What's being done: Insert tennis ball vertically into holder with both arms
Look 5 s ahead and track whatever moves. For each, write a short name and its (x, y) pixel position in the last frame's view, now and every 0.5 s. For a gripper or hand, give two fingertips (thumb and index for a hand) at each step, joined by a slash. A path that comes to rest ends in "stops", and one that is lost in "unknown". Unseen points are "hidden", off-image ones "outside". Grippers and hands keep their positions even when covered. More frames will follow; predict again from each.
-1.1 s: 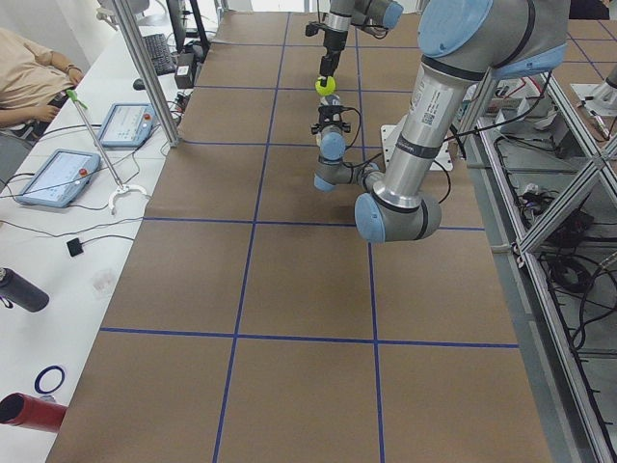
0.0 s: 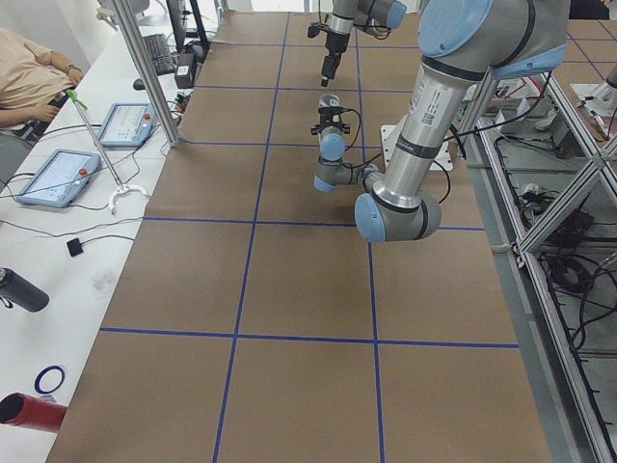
robot's left gripper: (319, 125)/(341, 124) (319, 124)/(341, 124) (312, 127)/(334, 128) (286, 138)/(310, 139) (246, 161)/(271, 160) (209, 176)/(235, 174) (191, 183)/(216, 183) (182, 187)/(206, 187) (173, 209)/(198, 207) (151, 264)/(179, 252) (164, 325)/(186, 295)
robot's right gripper: (324, 87)/(331, 80) (306, 60)/(312, 54) (278, 35)/(283, 27) (266, 18)/(268, 8) (270, 10)/outside (270, 9)/outside (269, 8)/outside (269, 7)/outside (270, 6)/outside (274, 6)/outside (279, 8)/outside

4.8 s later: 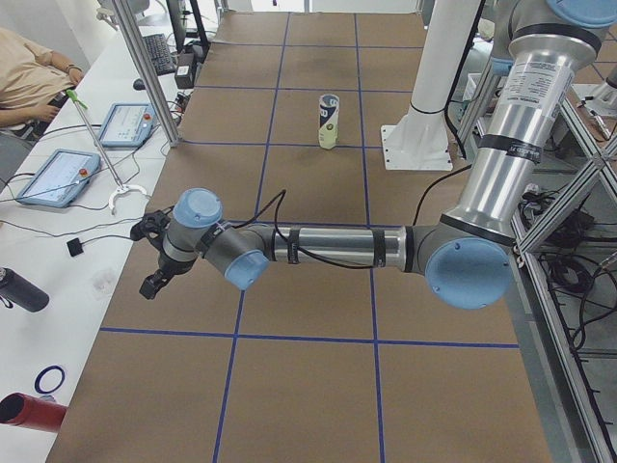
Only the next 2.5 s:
hand on the left: (58, 109)/(56, 116) (53, 96)/(53, 103) outside outside outside outside
robot's left gripper: (152, 296)/(179, 274) (176, 344)/(194, 310) (204, 353)/(215, 318) (219, 338)/(230, 304) (246, 327)/(256, 293) (248, 326)/(259, 292)
robot's right gripper: (277, 7)/outside (283, 11)/(283, 2) (291, 13)/(292, 4) (299, 10)/(299, 2) (304, 11)/(304, 3) (304, 14)/(302, 6)

